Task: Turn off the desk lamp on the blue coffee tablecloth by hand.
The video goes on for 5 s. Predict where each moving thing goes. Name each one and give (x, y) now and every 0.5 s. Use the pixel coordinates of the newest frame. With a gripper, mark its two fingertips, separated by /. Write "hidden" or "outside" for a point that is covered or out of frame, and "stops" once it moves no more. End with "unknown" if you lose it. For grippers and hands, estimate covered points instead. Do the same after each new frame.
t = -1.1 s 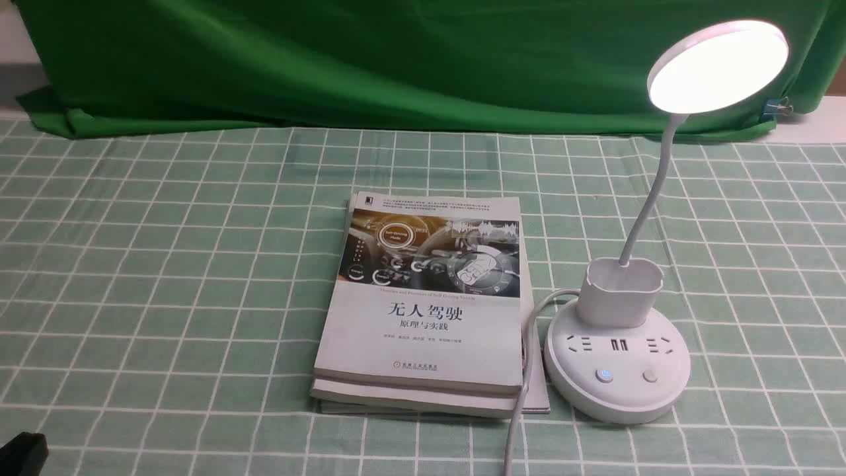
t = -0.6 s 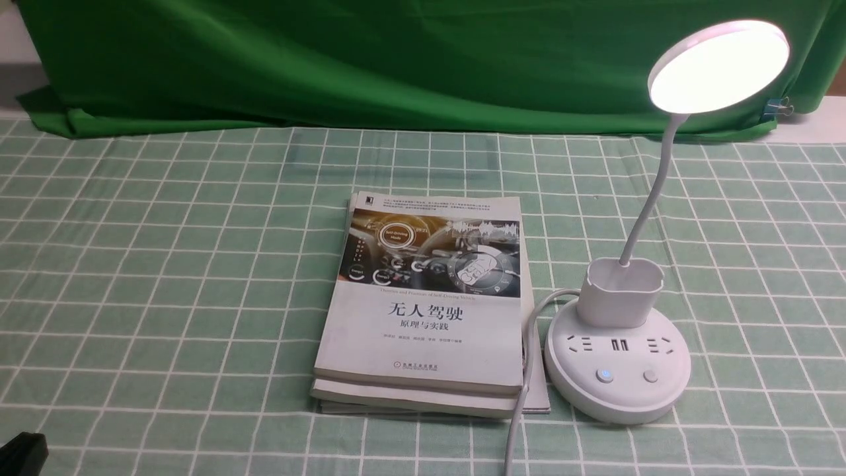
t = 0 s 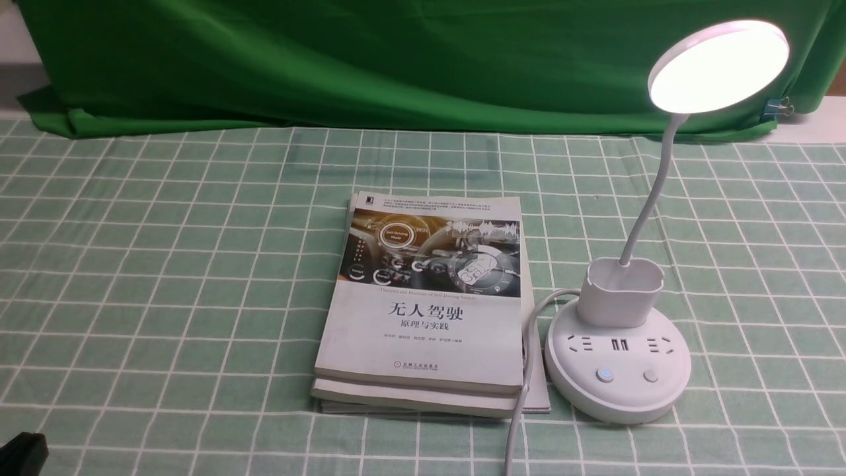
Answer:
robot's right gripper: outside outside outside (755, 394)/(760, 393) (660, 364)/(663, 363) (648, 371)/(651, 370) (652, 346)/(656, 346) (646, 371)/(649, 371) (666, 334)/(670, 334) (756, 403)/(761, 402) (805, 419)/(817, 416)

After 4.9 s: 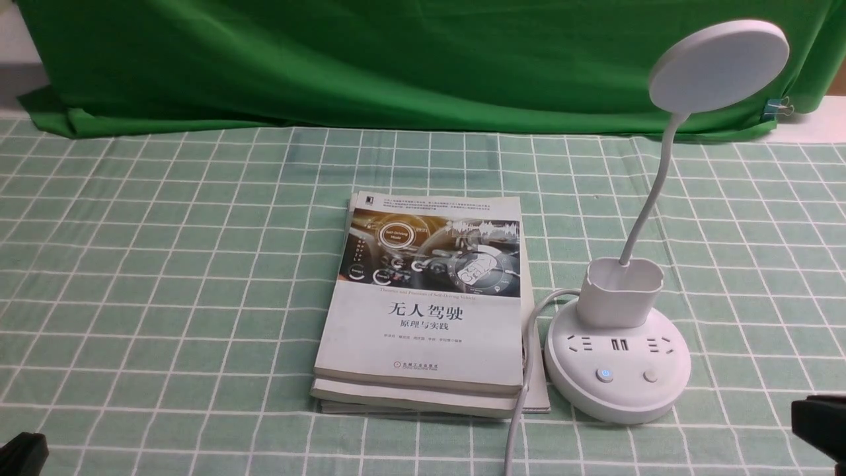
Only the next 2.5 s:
robot's right gripper: (800, 421)/(811, 418) outside outside outside stops

